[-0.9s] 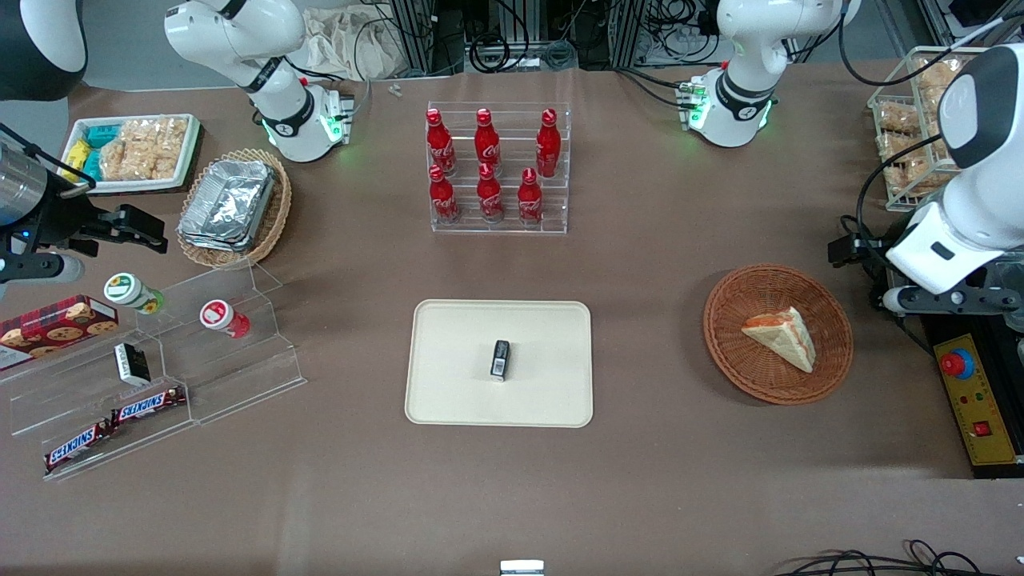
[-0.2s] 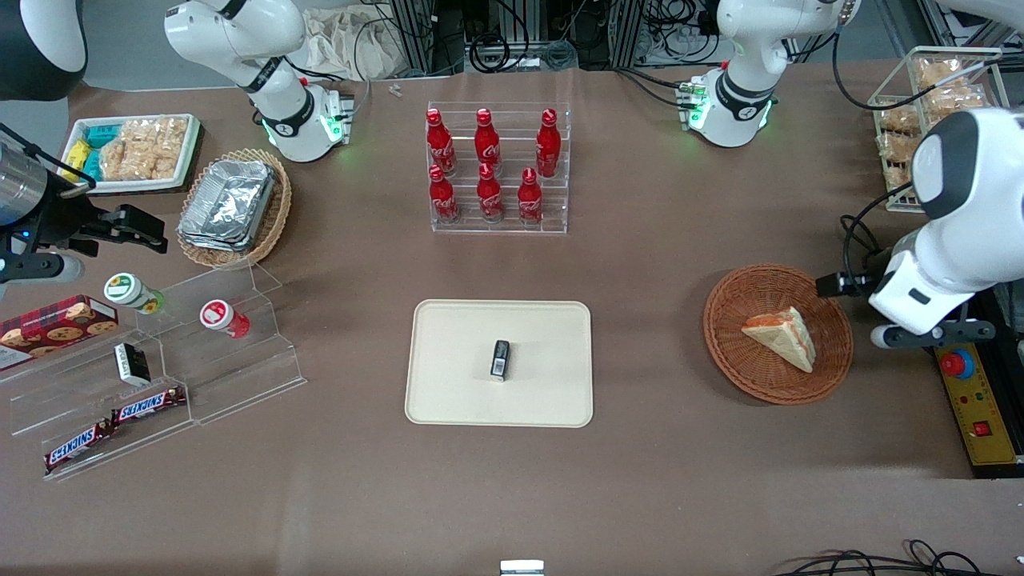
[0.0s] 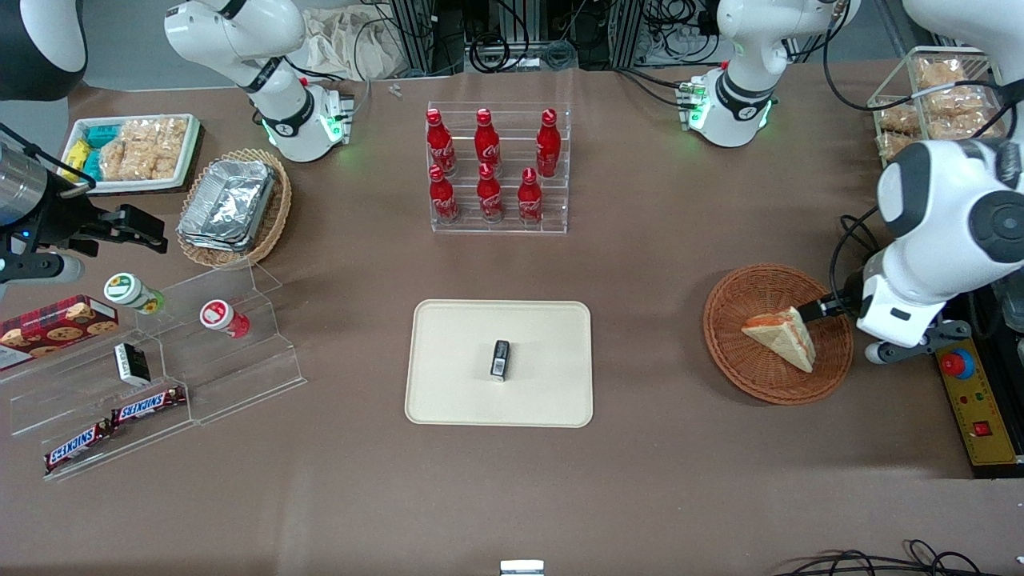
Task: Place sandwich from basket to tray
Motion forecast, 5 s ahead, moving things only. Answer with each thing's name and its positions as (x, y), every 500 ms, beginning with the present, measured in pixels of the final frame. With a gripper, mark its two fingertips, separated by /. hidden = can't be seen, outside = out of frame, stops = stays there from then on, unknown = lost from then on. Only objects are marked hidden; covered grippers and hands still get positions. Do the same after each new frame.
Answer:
triangular wrapped sandwich: (782, 336) (782, 336) (782, 336) (783, 338) (785, 342) (777, 338) hidden hidden (554, 386) stops
gripper: (810, 323)/(859, 306) (791, 341)/(819, 310) (793, 342)/(818, 310) (779, 347)/(796, 318) (786, 350)/(794, 336) (781, 341)/(790, 334) (629, 324)/(639, 320) (557, 373)/(566, 371) (541, 387)/(564, 382) (565, 362)/(611, 350) (670, 315)/(724, 304)

